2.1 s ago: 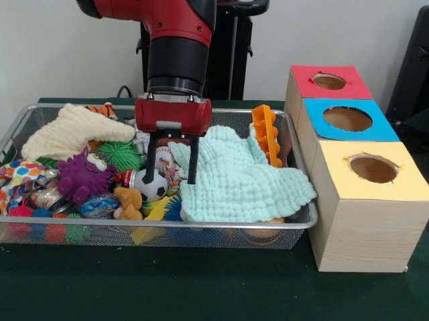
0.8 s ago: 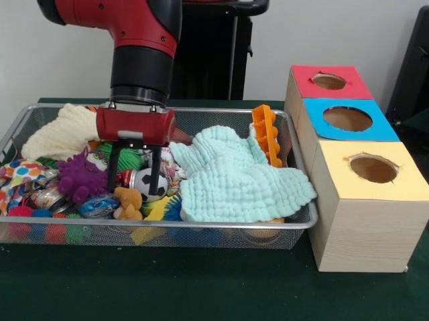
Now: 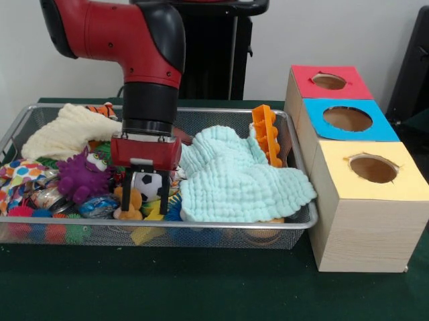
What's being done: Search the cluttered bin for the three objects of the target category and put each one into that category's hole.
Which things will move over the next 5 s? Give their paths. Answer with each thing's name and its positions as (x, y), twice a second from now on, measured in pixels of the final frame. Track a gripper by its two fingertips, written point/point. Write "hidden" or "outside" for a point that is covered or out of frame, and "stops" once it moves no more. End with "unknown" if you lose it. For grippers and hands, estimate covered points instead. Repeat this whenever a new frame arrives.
crushed clear plastic bottle with blue label: (99, 207) (96, 207) (96, 207) (98, 206) (97, 206) (93, 207) (94, 208) (94, 209) (100, 209) (110, 206) (121, 196)
purple spiky monster toy: (85, 176) (83, 176) (80, 176) (81, 177) (79, 178) (75, 182) (75, 185) (75, 187) (79, 186) (86, 185) (86, 185)
small tan plush animal: (128, 206) (128, 206) (128, 206) (128, 206) (128, 206) (129, 207) (129, 207) (126, 208) (130, 207) (140, 204) (152, 201)
gripper: (154, 214)/(128, 211) (141, 211)/(115, 208) (128, 205)/(102, 201) (117, 200)/(91, 195) (107, 200)/(82, 195) (102, 210)/(78, 205) (104, 214)/(80, 209) (93, 212)/(90, 211) (100, 210)/(96, 210) (114, 204)/(110, 204) (123, 193)/(119, 193)

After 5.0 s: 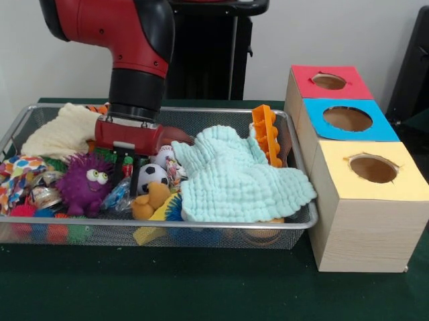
crushed clear plastic bottle with blue label: (119, 197) (132, 186) (147, 165) (173, 135) (197, 118) (214, 111) (235, 105) (249, 99) (264, 98) (276, 99) (286, 100)
small tan plush animal: (151, 201) (161, 196) (165, 191) stops
gripper: (120, 196)/(117, 195) (131, 186)/(127, 185) (144, 165)/(141, 164) (171, 135)/(168, 134) (196, 115)/(193, 115) (212, 108)/(209, 107) (234, 102)/(231, 101) (246, 96)/(243, 95) (264, 92)/(260, 92) (274, 94)/(271, 93) (289, 96)/(286, 95)

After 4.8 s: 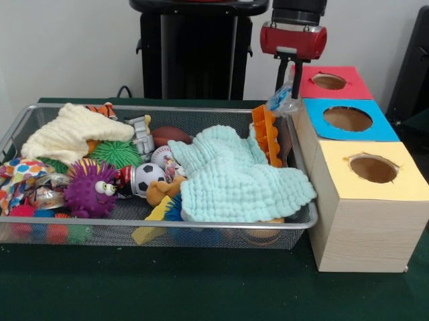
crushed clear plastic bottle with blue label: (283, 101) (291, 99) (297, 97) (275, 103) (247, 101) (251, 81) (263, 64) (281, 57) (310, 55) (336, 64) (335, 82)
wooden sorting box with three colored holes: (355, 167) (360, 165) (363, 164) (357, 167) stops
gripper: (285, 96)/(282, 95) (296, 94)/(293, 93) (300, 91)/(297, 91) (277, 97)/(274, 96) (245, 97)/(242, 96) (250, 78)/(247, 78) (263, 58)/(260, 58) (280, 51)/(277, 50) (314, 47)/(309, 46) (340, 55)/(336, 55) (337, 74)/(332, 73)

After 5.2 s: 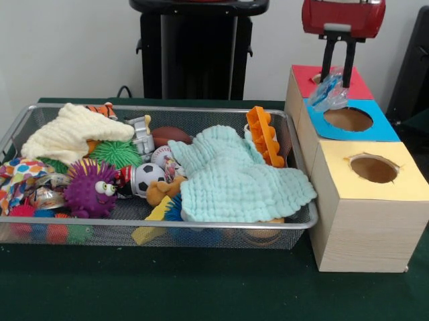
crushed clear plastic bottle with blue label: (329, 92) (324, 104) (361, 108) (371, 113) (358, 116) (356, 116) (347, 111) (344, 124) hidden hidden hidden
gripper: (331, 85)/(327, 85) (326, 98)/(322, 98) (359, 100)/(354, 100) (379, 106)/(375, 106) (356, 114)/(352, 113) (352, 112)/(348, 111) (343, 109)/(339, 108) (346, 109)/(323, 105) (341, 107)/(318, 102) (346, 95)/(322, 90) (341, 85)/(317, 81)

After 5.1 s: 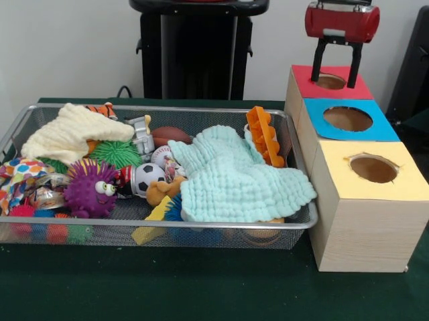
gripper: (339, 86)/(314, 81) (314, 86)/(289, 81) (288, 95)/(262, 90) (261, 122)/(236, 116) (278, 136)/(251, 131) (291, 148)/(263, 143) (290, 150)/(262, 145) (271, 157)/(244, 151) (252, 165)/(226, 159) (245, 166)/(219, 160) (256, 169)/(230, 164)

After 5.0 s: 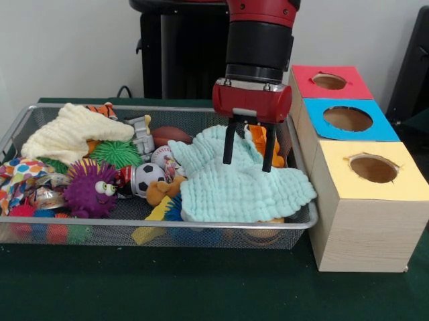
mint green cloth: (235, 178) (235, 178) (235, 179) (231, 178) (227, 177) (222, 174) (222, 174) (221, 174) (219, 170) (208, 154) (205, 143)
gripper: (256, 169)/(230, 164) (256, 177)/(230, 171) (249, 183)/(225, 177) (225, 185)/(202, 179) (210, 185)/(187, 179) (201, 186)/(179, 181) (201, 194)/(183, 190) (193, 193)/(193, 193) (194, 184)/(194, 184) (192, 149)/(192, 149) (192, 139)/(185, 137)

